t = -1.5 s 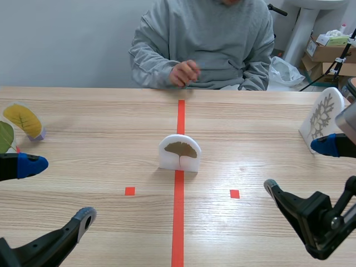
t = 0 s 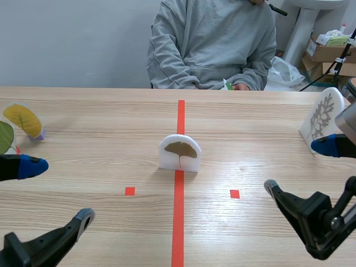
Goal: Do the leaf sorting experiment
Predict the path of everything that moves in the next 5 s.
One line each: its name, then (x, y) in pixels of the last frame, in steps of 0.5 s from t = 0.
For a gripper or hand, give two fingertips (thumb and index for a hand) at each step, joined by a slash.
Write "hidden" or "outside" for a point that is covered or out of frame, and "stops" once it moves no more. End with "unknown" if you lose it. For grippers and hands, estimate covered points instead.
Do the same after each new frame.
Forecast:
white card with ginkgo leaf: (180, 154) (180, 154) (180, 154) (180, 154) (180, 154) (181, 155) (184, 159) (150, 154) (76, 153) (17, 151) (0, 149)
red and green leaf sprig cutout: (227, 87) (213, 85) (200, 83) (203, 85) (216, 88) (222, 87) stops
robot's left gripper: (45, 170)/(87, 209) (69, 148)/(96, 181) (131, 149)/(148, 177) (180, 135)/(200, 161) (171, 146)/(188, 172) (176, 153)/(181, 160) (181, 157)/(182, 157) (159, 152)/(159, 152) (78, 158)/(79, 158) (15, 147)/(15, 147) outside

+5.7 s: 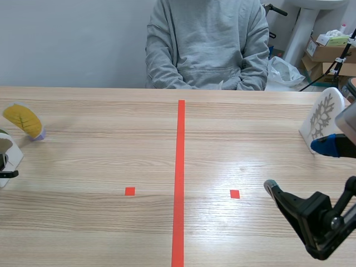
red and green leaf sprig cutout: (220, 87) (220, 87) (220, 87) hidden (192, 93) (181, 120) (181, 124) (180, 127) stops
robot's left gripper: outside/(0, 158) outside/(13, 157) outside/(19, 192) (5, 141)/(57, 178) (20, 140)/(71, 181) (20, 143)/(70, 183) stops
robot's right gripper: (275, 178)/(320, 145) (275, 178)/(320, 145) (275, 178)/(320, 145) (275, 177)/(320, 144) (273, 174)/(319, 141) (273, 174)/(319, 140) (273, 174)/(319, 140) (277, 181)/(322, 148) (277, 181)/(322, 148) (282, 181)/(325, 146) (255, 149)/(283, 120)

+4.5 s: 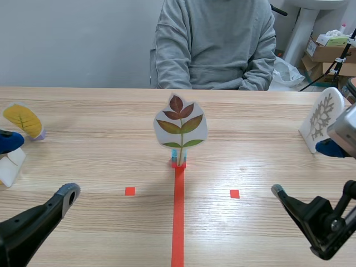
red and green leaf sprig cutout: (180, 127) (180, 127) (180, 127) (180, 127) (180, 128) (180, 128) (233, 135) (288, 137) (322, 132) (355, 127) (355, 133)
robot's left gripper: (20, 143)/(71, 183) (19, 143)/(70, 182) (13, 145)/(69, 176) (13, 145)/(69, 176) (13, 145)/(69, 176) (13, 145)/(69, 176) (13, 145)/(69, 176) (13, 145)/(69, 176) (13, 139)/(69, 169) stops
robot's right gripper: (282, 181)/(325, 146) (255, 149)/(283, 120) (181, 151)/(203, 124) (165, 151)/(187, 124) (177, 138)/(186, 127) (181, 132)/(182, 131) (226, 131)/(226, 131) (335, 140)/(336, 139) outside outside outside

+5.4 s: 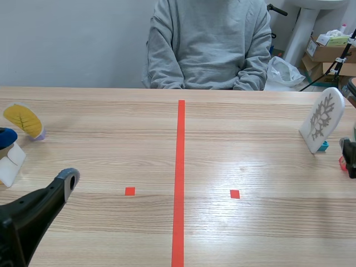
white card with fern leaf: hidden (192, 57) (179, 146) (180, 150) stops
hand on the left: outside (194, 58)/(197, 67) (186, 148)/(168, 154) (203, 137)/(173, 141) (189, 89)/(185, 96) outside outside outside outside outside outside
robot's left gripper: (13, 138)/(69, 169) (13, 139)/(69, 170) (15, 137)/(70, 168) (15, 129)/(71, 160) stops
robot's right gripper: (352, 138)/outside (337, 182)/outside (293, 146)/(342, 112) (293, 152)/(340, 119) (293, 152)/(340, 119) (293, 152)/(340, 119) (293, 152)/(340, 119) (293, 155)/(340, 122) (287, 144)/(321, 113) (215, 149)/(238, 124) (175, 151)/(198, 128)

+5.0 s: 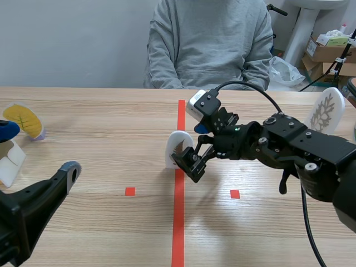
white card with fern leaf: (180, 150) (180, 150) (177, 152) (177, 157) (232, 155) (307, 156) (348, 162) (355, 169) stops
hand on the left: outside outside outside outside (194, 90)/(195, 96) outside (235, 90)/(235, 96) (234, 91)/(234, 97) outside outside (236, 82)/(234, 88)
robot's right gripper: (175, 151)/(198, 128) (162, 162)/(181, 139) (169, 155)/(178, 145) (173, 151)/(175, 149) (225, 154)/(226, 153) (309, 149)/(311, 148) (347, 158)/(350, 158) outside (352, 160)/outside (337, 193)/outside (326, 194)/outside

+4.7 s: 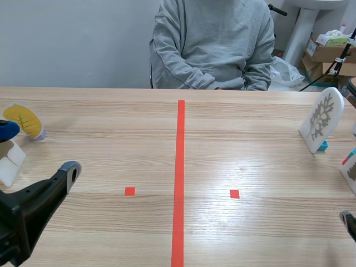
dark green pointed leaf cutout: hidden (245, 86) (185, 126) (180, 140) stops
hand on the left: outside (236, 82)/(234, 88) (189, 141)/(177, 145) (193, 137)/(172, 136) (194, 113)/(172, 107) outside outside outside (207, 88)/(205, 94) (217, 84)/(209, 89) (212, 89)/(206, 94)
hand on the right: outside outside outside outside outside outside outside outside (240, 88)/(243, 94) (223, 85)/(230, 91) (227, 89)/(231, 93)
robot's left gripper: (15, 132)/(71, 163) (16, 132)/(71, 163) (16, 131)/(71, 163) (17, 131)/(71, 164) (18, 135)/(71, 168) (18, 132)/(72, 165) (18, 132)/(72, 165) (18, 132)/(72, 165) (19, 140)/(71, 173) (64, 159)/(96, 188) (128, 147)/(153, 170)
robot's right gripper: (351, 210)/outside (310, 168)/(353, 136) (299, 163)/(339, 129) (300, 167)/(340, 133) (300, 168)/(340, 134) (300, 169)/(340, 136) (300, 170)/(340, 136) (302, 174)/(341, 138) stops

